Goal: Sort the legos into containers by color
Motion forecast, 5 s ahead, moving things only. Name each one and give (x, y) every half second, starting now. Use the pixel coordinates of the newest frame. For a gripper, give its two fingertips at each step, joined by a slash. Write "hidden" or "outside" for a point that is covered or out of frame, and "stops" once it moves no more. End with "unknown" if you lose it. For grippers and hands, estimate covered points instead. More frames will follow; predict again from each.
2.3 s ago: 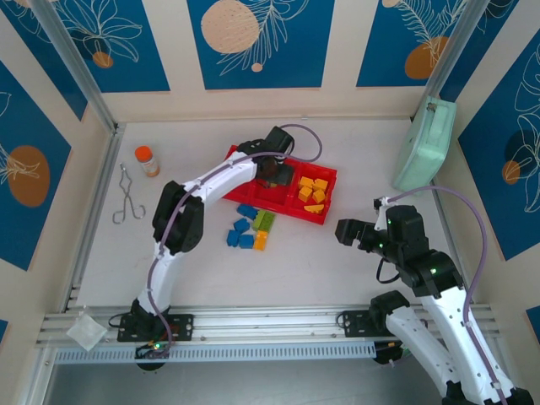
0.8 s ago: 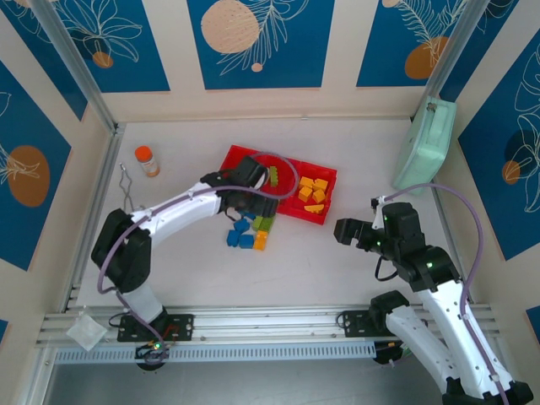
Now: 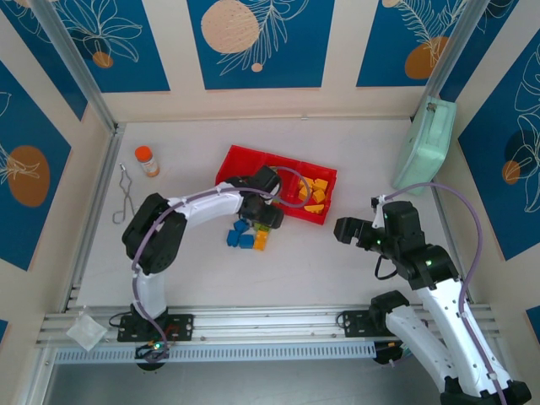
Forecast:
green lego brick: (259, 221) (272, 233) (273, 232) (276, 234) (280, 236) (283, 239) (284, 239) (274, 233) (267, 230) (267, 230) hidden
green lego brick: (267, 223) (280, 236) (283, 234) (285, 235) (289, 237) (293, 238) stops
robot's left gripper: (260, 217)/(276, 223) (271, 226)/(287, 234) (259, 220)/(272, 226) (259, 222)/(274, 229) (266, 225)/(282, 234) (268, 232)/(286, 238) (271, 231)/(288, 235) (255, 225)/(271, 227) (257, 228)/(275, 235) (262, 226)/(275, 232) (263, 225)/(267, 226)

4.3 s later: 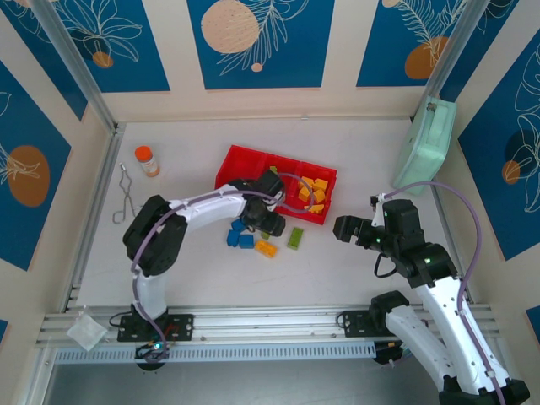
green lego brick: (267, 230) hidden hidden hidden (284, 179) stops
green lego brick: (295, 238) (295, 238) (295, 238) (295, 238) (295, 238) (295, 238) (295, 238) (295, 238) (295, 238) (292, 238) (280, 215)
robot's left gripper: (261, 225)/(277, 231) (265, 228)/(271, 231) (263, 197)/(268, 199) (277, 165)/(282, 166) (279, 177)/(290, 178) (270, 182)/(296, 190) (281, 221)/(308, 234) (292, 225)/(313, 235) (290, 229)/(306, 235) (292, 235)/(300, 238) (277, 200)/(286, 201)
robot's right gripper: (340, 223)/(369, 229) (340, 223)/(369, 229) (340, 223)/(369, 228) (338, 225)/(367, 229) (337, 225)/(367, 229) (337, 225)/(366, 229) (340, 224)/(369, 228) (349, 224)/(380, 230) (350, 225)/(381, 231) (346, 224)/(375, 229) (344, 224)/(373, 228)

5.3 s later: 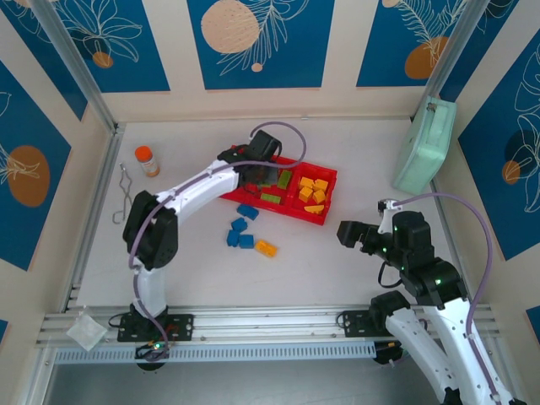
green lego brick: (266, 179) (282, 178) (280, 189) stops
orange lego brick: (266, 248) (266, 248) (266, 248) (266, 248) (266, 248) (266, 248) hidden hidden hidden (305, 178) (321, 170)
robot's left gripper: (264, 174)/(272, 174) (276, 170)/(284, 170) (266, 176)/(289, 178) (245, 198)/(274, 203) (190, 229)/(219, 232) (168, 245)/(197, 249) (173, 244)/(201, 251) (176, 245)/(204, 253) stops
robot's right gripper: (343, 224)/(372, 228) (341, 226)/(370, 229) (340, 225)/(369, 229) (334, 226)/(363, 228) (292, 246)/(315, 231) (267, 262)/(285, 241) (266, 259)/(282, 235) (262, 260)/(272, 240) (268, 250)/(273, 242) (279, 215)/(286, 209) (315, 175)/(323, 175)

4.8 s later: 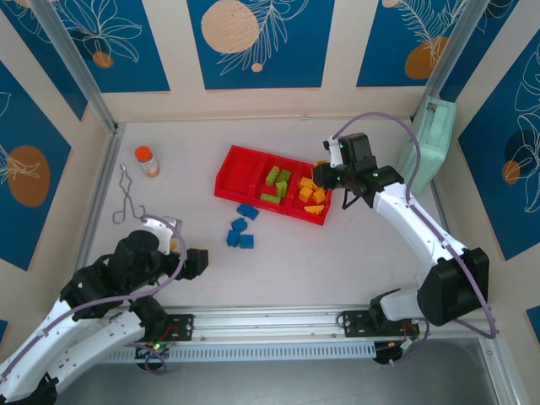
orange lego brick: (322, 167) (318, 175) (315, 183) stops
blue lego brick: (233, 238) (233, 238) (233, 238) (233, 238) hidden hidden (224, 246) (223, 247) (222, 247) (218, 248) hidden
robot's left gripper: (177, 243)/(206, 250) (178, 244)/(207, 250) (176, 245)/(205, 251) (184, 248)/(215, 253) (212, 239)/(237, 243) (220, 231)/(241, 233) (211, 236)/(231, 236) (205, 242)/(227, 240) (212, 248)/(227, 246) (214, 247)/(223, 246) (218, 199)/(227, 199)
robot's right gripper: (317, 175)/(325, 173) (312, 182)/(319, 182) (305, 170)/(333, 172) (322, 188)/(350, 191) (328, 226)/(354, 230) stops

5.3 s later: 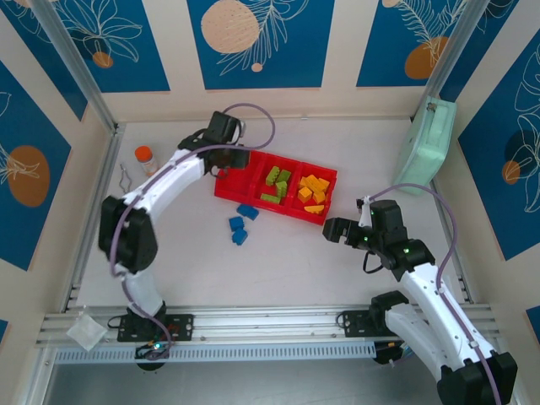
blue lego brick: (240, 236) (240, 236) (240, 236) hidden hidden (240, 237) hidden hidden hidden hidden (249, 172)
robot's left gripper: (235, 157)/(243, 158) (234, 163)/(246, 165) (216, 177)/(241, 178) (221, 232)/(245, 235) (233, 237)/(252, 241) (234, 233)/(249, 237) (235, 232)/(243, 234) (219, 158)/(228, 159) (239, 169)/(247, 170) (237, 168)/(254, 168) (218, 189)/(240, 190)

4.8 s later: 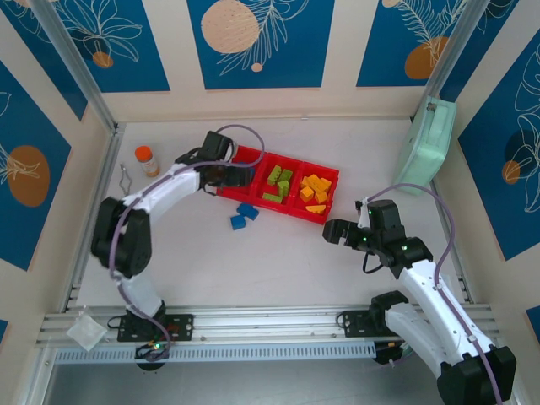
blue lego brick: (238, 222) (238, 222) (238, 222) hidden hidden hidden hidden (235, 182) stops
robot's left gripper: (225, 178)/(245, 178) (215, 215)/(239, 220) (232, 212)/(255, 224) (235, 218)/(249, 227) (235, 224)/(242, 228) (228, 190)/(237, 192) (234, 178)/(243, 180) (227, 174)/(244, 179) (216, 180)/(238, 185) (195, 220)/(225, 220) (191, 229)/(220, 227)
robot's right gripper: (328, 229)/(355, 235) (328, 230)/(355, 235) (327, 230)/(354, 235) (328, 231)/(355, 236) (328, 231)/(354, 236) (328, 230)/(355, 236) (328, 230)/(355, 235) (328, 230)/(355, 235) (328, 230)/(355, 235) (299, 235)/(324, 239) (287, 212)/(311, 215)

